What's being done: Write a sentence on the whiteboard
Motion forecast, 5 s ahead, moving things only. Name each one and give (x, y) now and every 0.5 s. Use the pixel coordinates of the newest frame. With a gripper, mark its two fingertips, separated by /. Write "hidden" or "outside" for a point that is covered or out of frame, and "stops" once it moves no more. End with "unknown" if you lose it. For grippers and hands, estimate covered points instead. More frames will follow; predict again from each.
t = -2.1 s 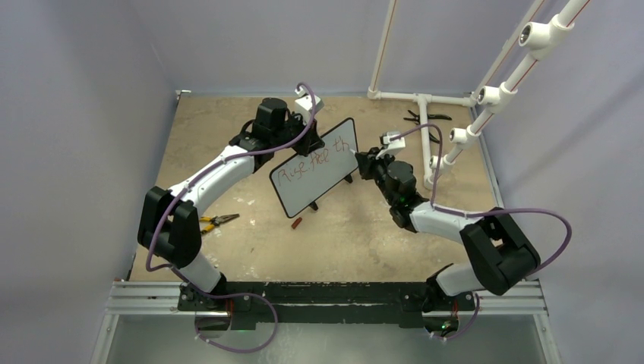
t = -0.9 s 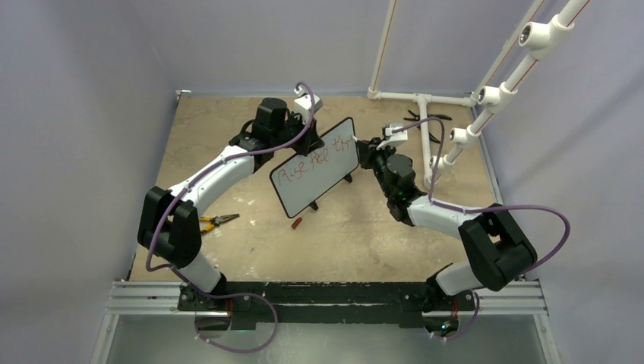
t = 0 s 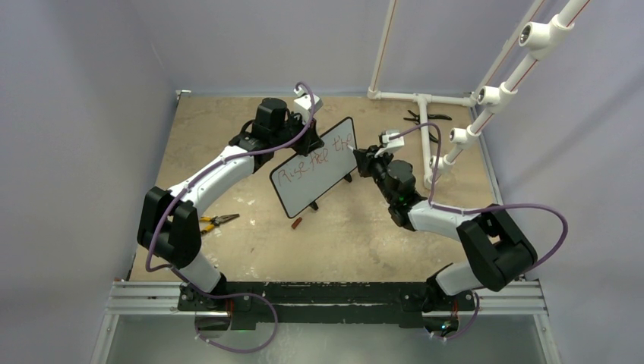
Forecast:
white marker pen: (360, 155) (363, 157) (363, 153) (361, 159) (344, 186) (319, 207) (316, 200) (313, 199) (311, 204) (314, 197) (310, 185)
robot's left gripper: (322, 142)/(323, 143) (322, 142)/(323, 143) (321, 142)/(322, 143) (311, 137)/(325, 147) (271, 143)/(290, 154) (282, 179)/(291, 185) (285, 183)/(286, 184) stops
robot's right gripper: (355, 149)/(357, 149) (358, 152)/(360, 152) (358, 147)/(360, 147) (363, 146)/(365, 146) (337, 188)/(339, 187) (312, 204)/(313, 202) (310, 197)/(311, 195) (307, 196)/(308, 194) (306, 202)/(307, 200) (309, 194)/(310, 193) (305, 182)/(307, 180)

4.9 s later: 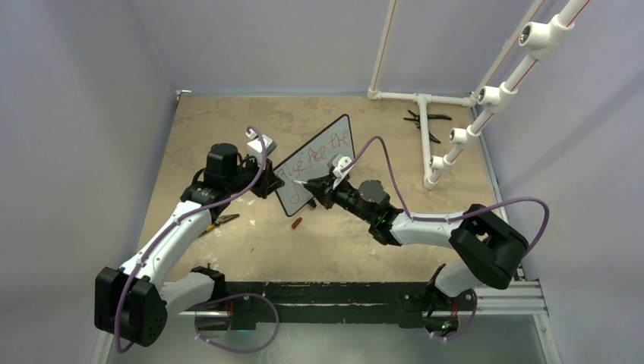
white marker pen: (310, 185) (314, 190) (318, 197) (316, 198) (317, 201) (322, 192) (321, 190) (319, 196) (321, 194) (318, 186) (318, 186)
robot's right gripper: (305, 182)/(307, 180) (310, 190)/(311, 188) (311, 194)/(312, 193) (309, 193)/(311, 192) (311, 197)/(313, 196) (316, 190)/(318, 189) (315, 187)/(317, 186) (313, 192)/(314, 191) (314, 190)/(316, 189) (313, 182)/(314, 181) (312, 182)/(313, 181)

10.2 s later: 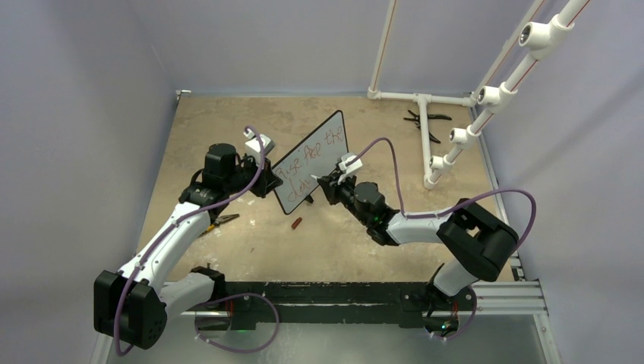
white marker pen: (325, 182) (324, 183) (323, 192) (323, 190) (327, 187) (329, 187) (328, 185) (335, 181) (340, 177) (322, 185) (316, 196)
robot's left gripper: (282, 180)/(283, 181) (281, 180)/(282, 181) (281, 180)/(282, 181) (281, 180)/(282, 181) (281, 180)/(282, 181) (281, 180)/(282, 181) (281, 180)/(282, 181) (281, 180)/(283, 181) (268, 156)/(284, 166) (310, 167)/(319, 185) (306, 186)/(313, 203)
robot's right gripper: (319, 177)/(321, 176) (319, 178)/(321, 177) (315, 190)/(317, 189) (315, 186)/(317, 185) (323, 183)/(324, 182) (324, 183)/(326, 182) (323, 180)/(325, 180) (325, 180)/(327, 179) (337, 174)/(339, 173) (314, 184)/(315, 182) (314, 196)/(315, 194)

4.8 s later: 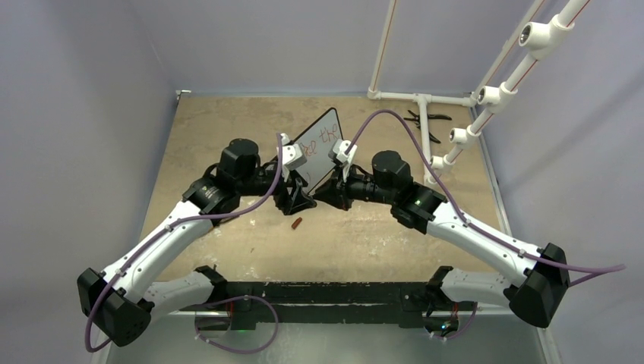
white marker pen: (317, 196) (315, 195) (316, 187) (317, 179) (318, 174) (321, 176) (328, 178) (338, 176) (340, 177) stops
robot's left gripper: (309, 185)/(316, 202) (311, 194)/(316, 207) (318, 207)/(318, 209) (317, 198)/(318, 200) (321, 192)/(322, 194) (323, 194)/(324, 196) (317, 196)/(323, 202) (296, 213)/(305, 217) (291, 222)/(300, 226) (293, 223)/(302, 228) (297, 224)/(299, 225)
robot's right gripper: (314, 194)/(315, 191) (313, 194)/(314, 192) (310, 198)/(316, 188) (318, 176)/(336, 162) (316, 178)/(325, 168) (314, 177)/(315, 176) (324, 176)/(324, 176) (336, 174)/(336, 174) stops

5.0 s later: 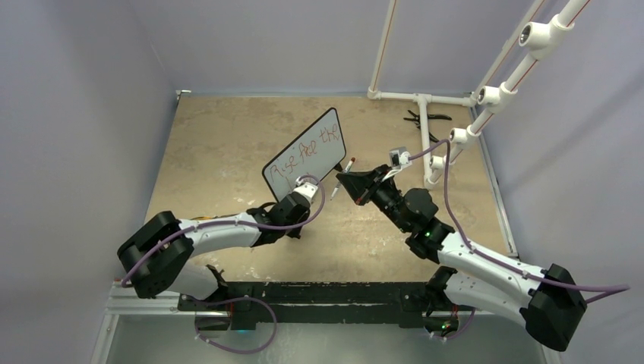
white marker pen: (343, 179) (345, 181) (344, 186) (343, 187) (343, 187) (343, 187) (340, 190) (336, 192) stops
red marker cap: hidden (308, 215) (323, 212) stops
robot's left gripper: (297, 224)/(299, 224) (308, 218)/(309, 219) (321, 216)/(322, 217) (323, 215)/(324, 216) (324, 217)/(325, 218) (324, 218)/(325, 219) (324, 217)/(325, 218) (323, 216)/(324, 217) stops
robot's right gripper: (339, 173)/(340, 172) (342, 175)/(343, 174) (341, 180)/(342, 179) (340, 181)/(341, 181) (341, 180)/(342, 180) (340, 181)/(340, 180) (335, 185)/(336, 185) (331, 190)/(331, 190) stops

